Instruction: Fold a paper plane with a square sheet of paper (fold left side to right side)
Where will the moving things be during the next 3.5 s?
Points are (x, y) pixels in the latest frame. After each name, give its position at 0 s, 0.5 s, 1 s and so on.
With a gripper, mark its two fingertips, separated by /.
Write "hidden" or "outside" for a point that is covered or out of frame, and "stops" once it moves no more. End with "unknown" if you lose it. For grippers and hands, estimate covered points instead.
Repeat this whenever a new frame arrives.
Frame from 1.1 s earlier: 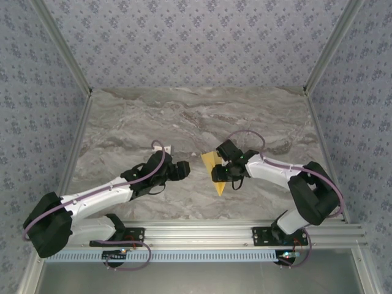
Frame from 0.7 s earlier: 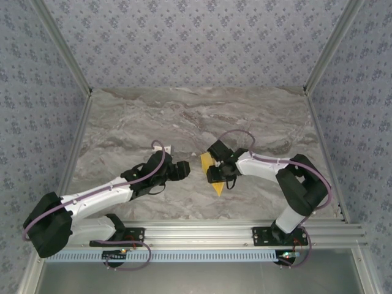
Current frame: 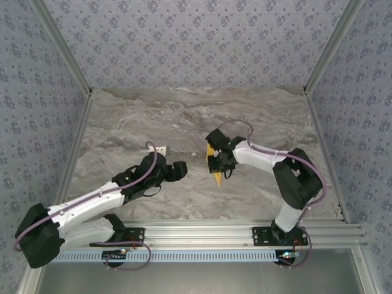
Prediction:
yellow paper plane: (214, 162) (211, 134) (209, 139) stops
robot's left gripper: (170, 167)/(184, 166) (160, 173)/(179, 173) (159, 175)/(177, 174) (153, 172)/(171, 169) (125, 162)/(142, 152) (97, 157)/(119, 149) (109, 150)/(130, 146) (108, 142)/(129, 139)
robot's right gripper: (215, 169)/(215, 169) (210, 141)/(210, 141) (209, 145)/(212, 145) (207, 146)/(214, 145) (222, 137)/(241, 133) (267, 156)/(290, 160) (262, 145)/(283, 147) (260, 141)/(281, 142)

